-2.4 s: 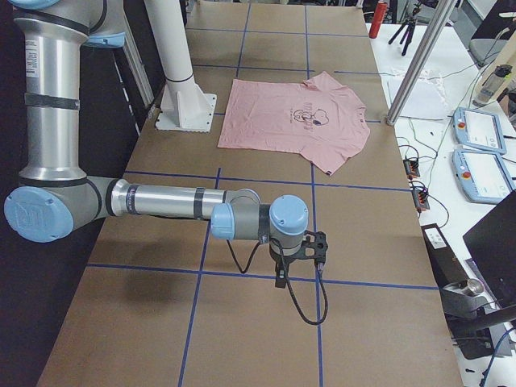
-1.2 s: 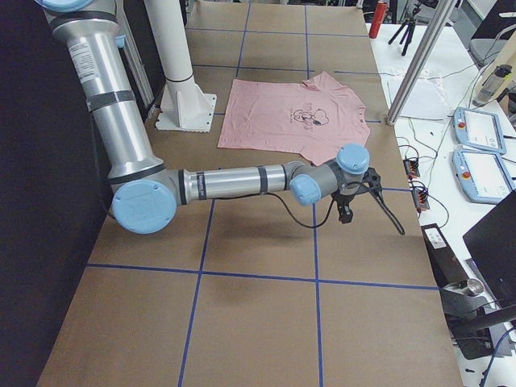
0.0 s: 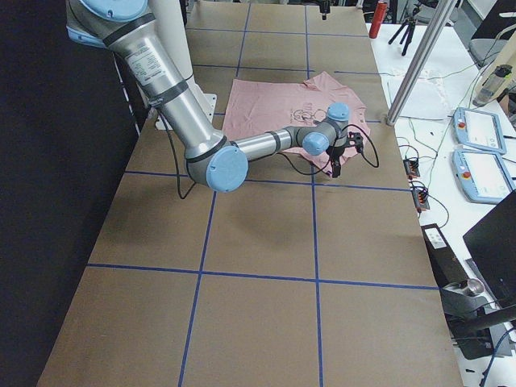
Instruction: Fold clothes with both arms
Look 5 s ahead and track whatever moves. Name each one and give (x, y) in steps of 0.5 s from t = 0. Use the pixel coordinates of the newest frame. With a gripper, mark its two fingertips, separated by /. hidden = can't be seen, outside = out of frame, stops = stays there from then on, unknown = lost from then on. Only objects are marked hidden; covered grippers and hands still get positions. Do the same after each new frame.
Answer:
robot's left gripper: (328, 15)/(324, 21) (328, 15)/(324, 21) (328, 15)/(324, 21) (328, 15)/(324, 21) (328, 15)/(324, 21) (328, 15)/(324, 21) (327, 15)/(323, 21) (327, 15)/(323, 21) (328, 16)/(324, 22) (327, 35)/(326, 41) (327, 58)/(328, 66)
robot's right gripper: (332, 161)/(335, 177) (329, 164)/(332, 179) (328, 167)/(331, 179) (329, 170)/(330, 174) (331, 165)/(331, 165) (328, 142)/(328, 143) (327, 125)/(327, 126) (333, 118)/(333, 118) (329, 115)/(331, 124) (323, 105)/(323, 119) (312, 117)/(312, 131)

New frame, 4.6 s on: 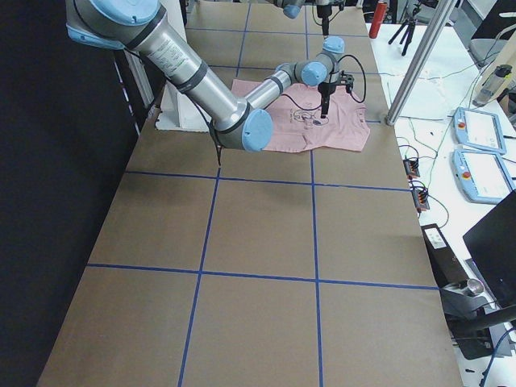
robot's left gripper: (327, 39)/(327, 46) (326, 61)/(328, 69) (323, 68)/(324, 77) (323, 70)/(324, 78) (324, 74)/(325, 78) (325, 76)/(325, 76) (330, 78)/(330, 78) (330, 95)/(330, 95) (330, 99)/(330, 100) (320, 92)/(324, 98) (296, 73)/(298, 80)
robot's right gripper: (321, 105)/(321, 119) (311, 118)/(311, 132) (310, 118)/(311, 133) (310, 118)/(311, 132) (310, 117)/(311, 132) (311, 118)/(312, 132) (312, 118)/(313, 133) (312, 119)/(313, 134) (312, 120)/(312, 135) (301, 120)/(301, 135) (266, 119)/(263, 134)

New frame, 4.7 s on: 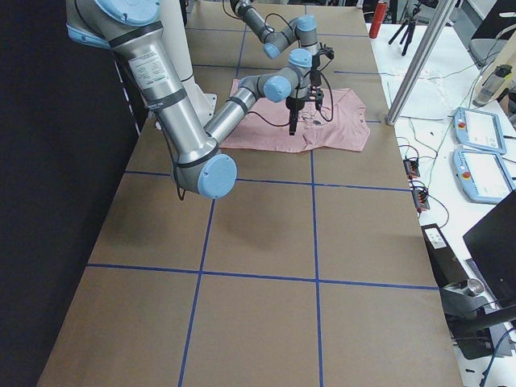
robot's left gripper: (309, 85)/(313, 91) (287, 61)/(287, 68) (282, 54)/(282, 61) (282, 53)/(281, 60) (282, 53)/(281, 59) (282, 53)/(281, 59) (282, 53)/(281, 59) (282, 54)/(281, 60) (270, 60)/(272, 67) (245, 73)/(249, 81) (238, 75)/(242, 83)
robot's right gripper: (287, 120)/(285, 134) (251, 122)/(247, 137) (228, 134)/(223, 148) (224, 136)/(219, 150) (224, 137)/(219, 150) (224, 138)/(220, 151) (224, 144)/(223, 148) (224, 143)/(224, 143) (226, 139)/(226, 139) stops

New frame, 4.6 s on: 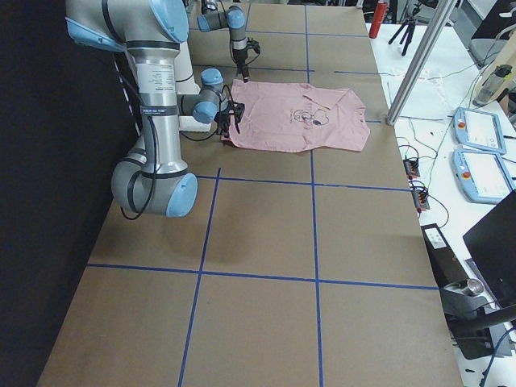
pink printed T-shirt: (294, 118) (294, 118) (294, 118) (292, 117) (285, 115) (279, 113) (276, 111) (283, 112) (289, 113) (294, 113) (297, 112)
robot's left gripper: (242, 75)/(246, 83) (237, 75)/(242, 83) (236, 76)/(240, 84) (237, 81)/(238, 83) (237, 81)/(237, 81) (226, 74)/(226, 74) (211, 59)/(211, 59) (234, 55)/(234, 55) (270, 62)/(270, 62) (297, 66)/(297, 66) (312, 71)/(312, 71)
robot's right gripper: (227, 137)/(227, 137) (227, 137)/(227, 137) (227, 137)/(227, 137) (228, 137)/(228, 137) (227, 134)/(227, 134) (217, 126)/(217, 126) (202, 118)/(202, 118) (230, 120)/(230, 120) (283, 121)/(283, 121) (312, 126)/(312, 126) (331, 131)/(331, 132)

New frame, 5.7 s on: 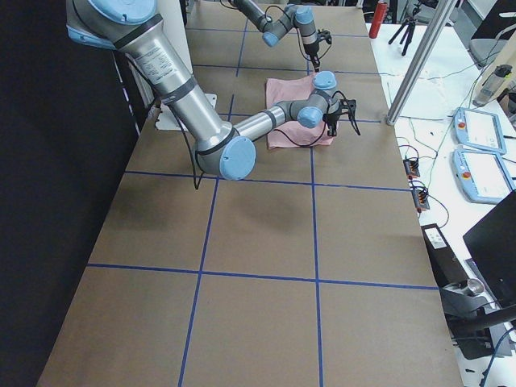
pink printed T-shirt: (301, 112) (301, 113) (302, 113) (302, 113) (302, 113) (302, 113) (301, 113) (300, 114) (298, 116) (284, 123) (261, 134)
robot's left gripper: (317, 72)/(317, 72) (317, 73)/(317, 73) (314, 71)/(316, 77) (312, 66)/(316, 74) (311, 63)/(314, 71) (309, 64)/(313, 71) (308, 65)/(312, 72) (309, 65)/(312, 72) (309, 65)/(312, 72) (308, 65)/(312, 72) (304, 69)/(308, 76)
robot's right gripper: (334, 136)/(334, 136) (328, 133)/(328, 133) (326, 130)/(326, 139) (305, 126)/(304, 142) (288, 132)/(284, 147) (281, 134)/(277, 149) (278, 137)/(274, 152) (275, 141)/(272, 150) (270, 145)/(270, 145) (250, 150)/(250, 150) (206, 149)/(206, 149)

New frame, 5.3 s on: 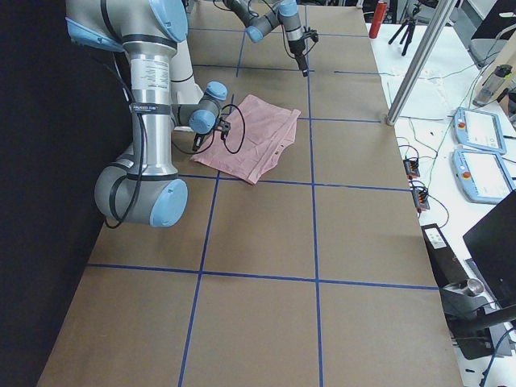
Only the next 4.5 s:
pink printed T-shirt: (249, 139) (249, 139) (249, 139) (249, 139) (249, 139) (251, 138) (256, 133) (265, 129) (278, 126) (290, 122)
robot's left gripper: (301, 71)/(305, 78) (275, 81)/(280, 88) (245, 93)/(252, 101) (243, 95)/(251, 103) (247, 96)/(252, 101) (250, 98)/(251, 98) (265, 91)/(265, 91) (296, 89)/(296, 90) (321, 92)/(321, 92) (336, 99)/(336, 99)
robot's right gripper: (195, 148)/(195, 149) (220, 124)/(213, 137) (243, 112)/(235, 128) (246, 111)/(238, 127) (246, 110)/(238, 126) (247, 110)/(238, 126) (248, 108)/(239, 125) (249, 109)/(241, 125) stops

